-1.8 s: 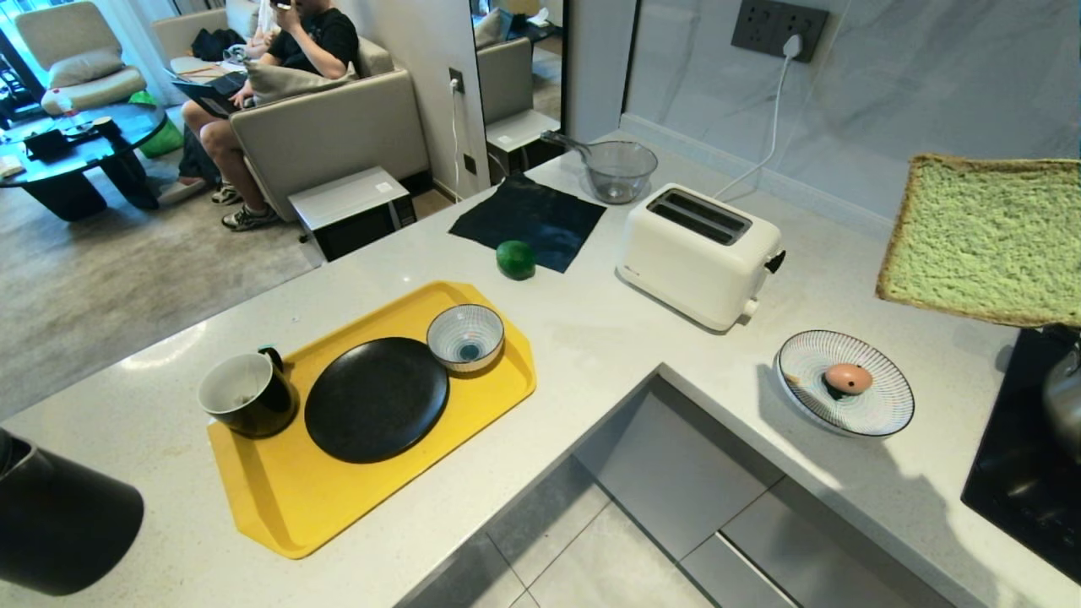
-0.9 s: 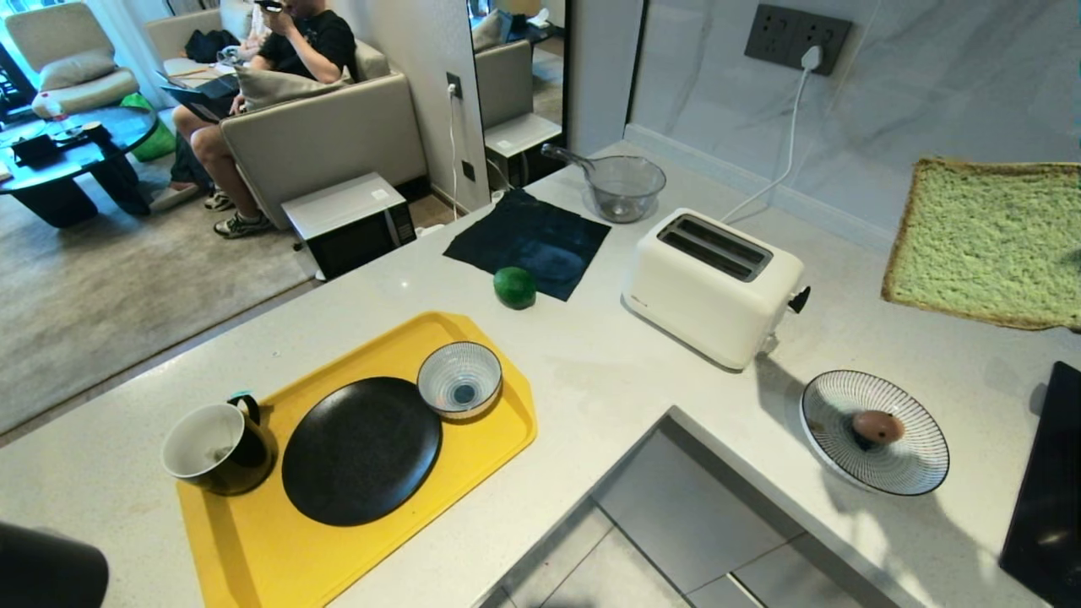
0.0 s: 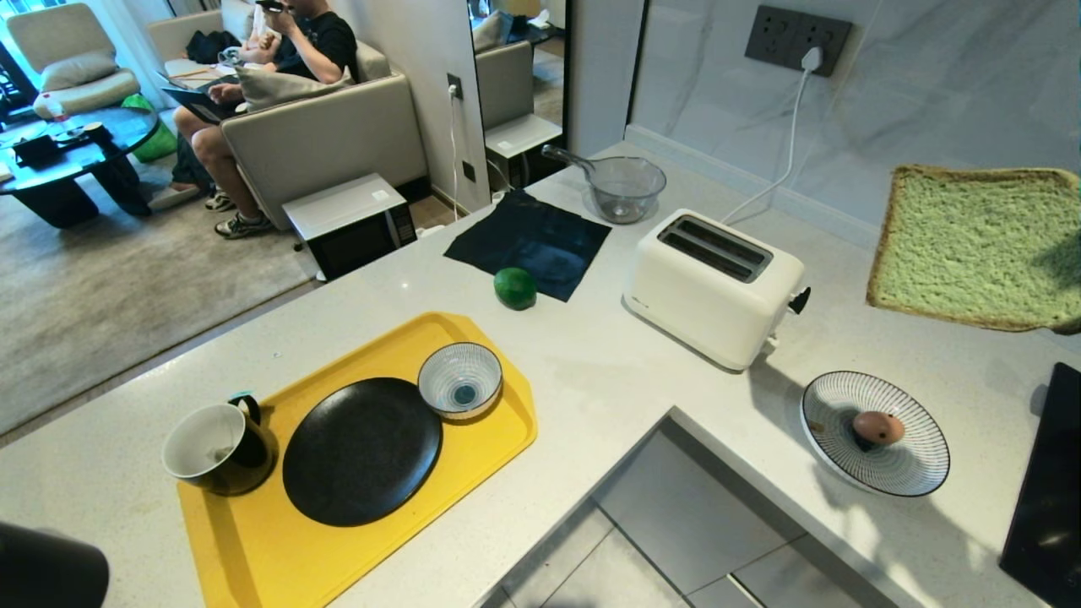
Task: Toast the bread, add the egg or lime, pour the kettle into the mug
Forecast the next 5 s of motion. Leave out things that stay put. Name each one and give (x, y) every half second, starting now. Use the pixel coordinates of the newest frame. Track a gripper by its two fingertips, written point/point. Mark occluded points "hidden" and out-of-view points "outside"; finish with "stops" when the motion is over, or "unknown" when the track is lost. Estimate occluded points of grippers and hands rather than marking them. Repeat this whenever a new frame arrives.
green bread slice: (993, 248) (988, 250) (983, 252) (970, 255) (955, 243) (955, 238) (936, 227) (848, 219) (825, 219) (810, 226) (798, 243)
black toaster lever: (799, 301) (807, 313) (833, 350) stops
robot's right gripper: outside outside outside (1079, 250)/outside (1050, 237)/(1054, 236) (1056, 234)/(1060, 233) (1018, 207)/(1021, 206) (910, 206)/(912, 204) (876, 195)/(879, 193) (857, 209)/(859, 207) (843, 227)/(844, 226)

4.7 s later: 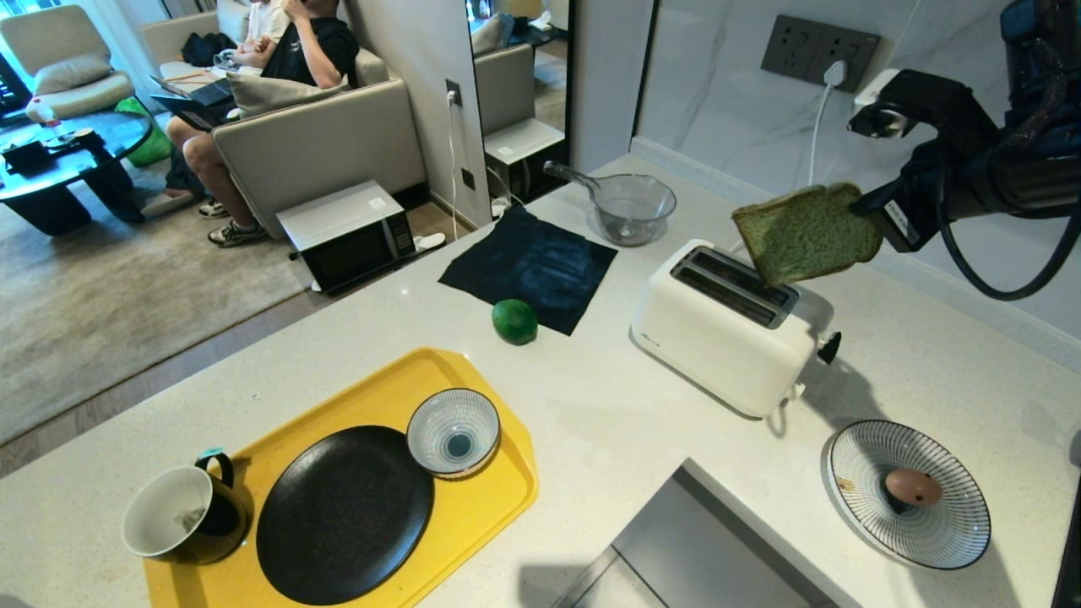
green bread slice: (806, 233) (795, 247) (787, 258) (780, 264) (795, 256) (800, 255) (797, 257) (794, 261) (779, 269) (773, 269) (768, 269)
robot's right gripper: (853, 216)/(855, 214) (839, 231)/(840, 229) (830, 245)/(831, 243) (823, 255)/(824, 253) (836, 240)/(838, 238) (848, 233)/(849, 231) (840, 234)/(840, 232) (838, 244)/(838, 242) (817, 261)/(818, 259) (809, 258)/(810, 256) (806, 255)/(807, 253)

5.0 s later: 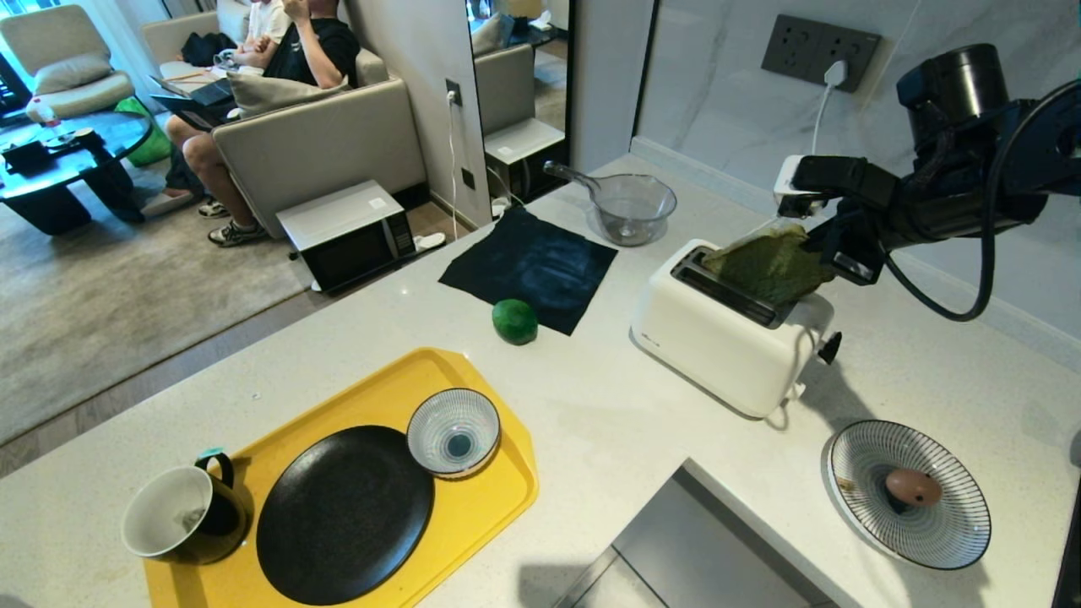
green bread slice: (768, 269) (763, 270) (757, 272) (736, 278) stops
robot's right gripper: (806, 255)/(807, 253) (808, 257)/(808, 255) (801, 273)/(813, 242) (787, 288)/(808, 231) (810, 283)/(851, 223) (894, 266)/(964, 234) (947, 275)/(1037, 260) (941, 274)/(1032, 273) (979, 290)/outside (960, 274)/(1018, 281) (947, 288)/(948, 288)

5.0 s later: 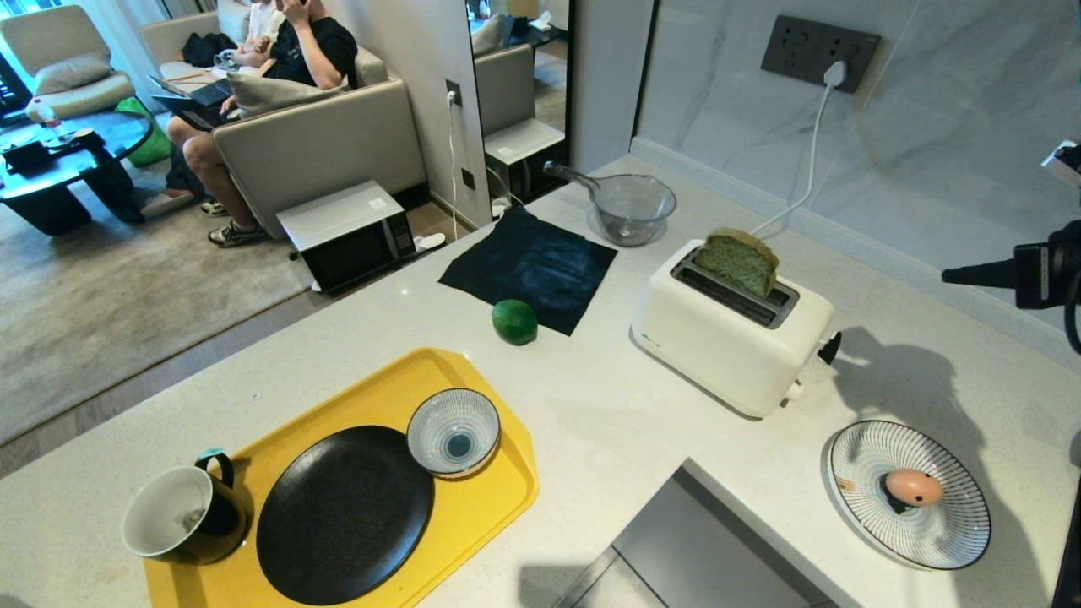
robot's right gripper: (947, 288)/(948, 288) (894, 306)/(895, 305) (910, 317)/(911, 317) (944, 312)/(945, 311) (950, 307)/(950, 307) (950, 305)/(952, 305) (947, 299)/(948, 298) (913, 315)/(914, 315) (887, 338)/(888, 338) (860, 344)/(861, 343) (841, 349)/(842, 349)

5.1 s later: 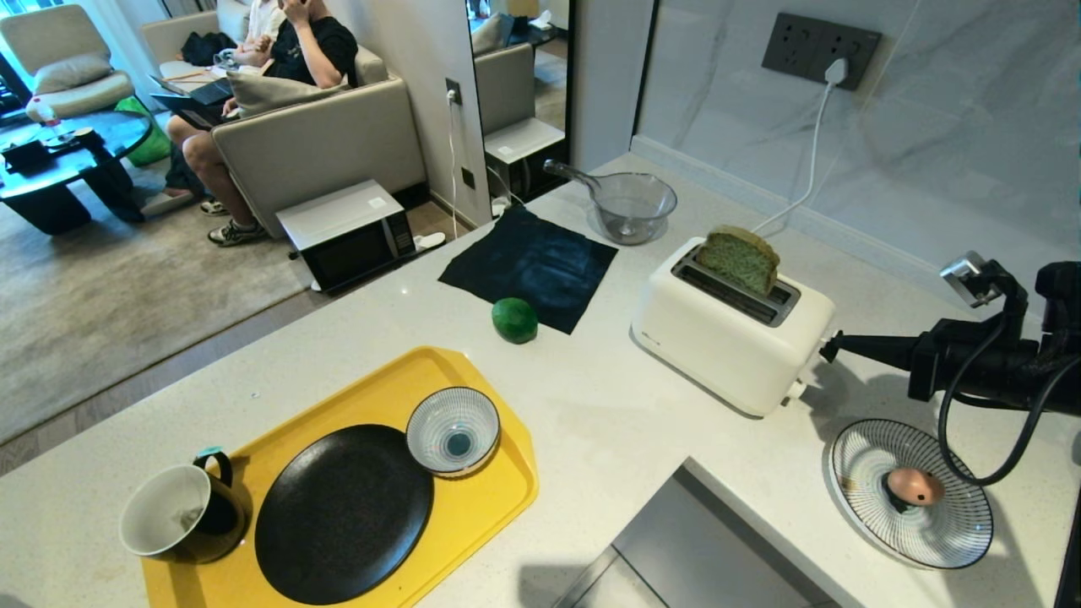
green bread slice: (736, 277) (736, 277) (735, 286) (732, 295) stops
black toaster lever: (831, 346) (829, 348) (824, 355) (818, 363) (814, 369) stops
robot's right gripper: (839, 350)/(840, 350) (829, 350)/(830, 349) (824, 360)/(824, 360) (817, 372)/(818, 371) (812, 377)/(813, 376) stops

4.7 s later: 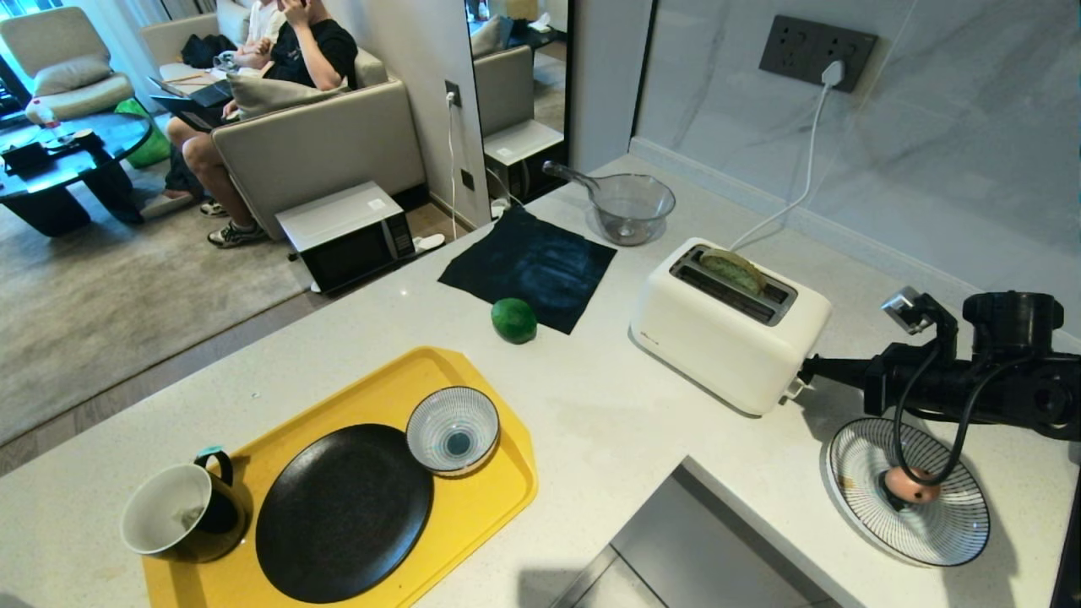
black toaster lever: (807, 368) (807, 368) (807, 368) (807, 368) (807, 368) (807, 368) (807, 368) (807, 368) (817, 360) (828, 349) (829, 348)
robot's right gripper: (807, 377)/(808, 376) (807, 377)/(808, 376) (807, 376)/(808, 376) (807, 375)/(808, 375) (807, 376)/(808, 376) (807, 375)/(807, 375) (806, 373)/(807, 373) (807, 371)/(807, 371) (815, 361)/(816, 360) (846, 340)/(847, 340) (891, 245)/(891, 244)

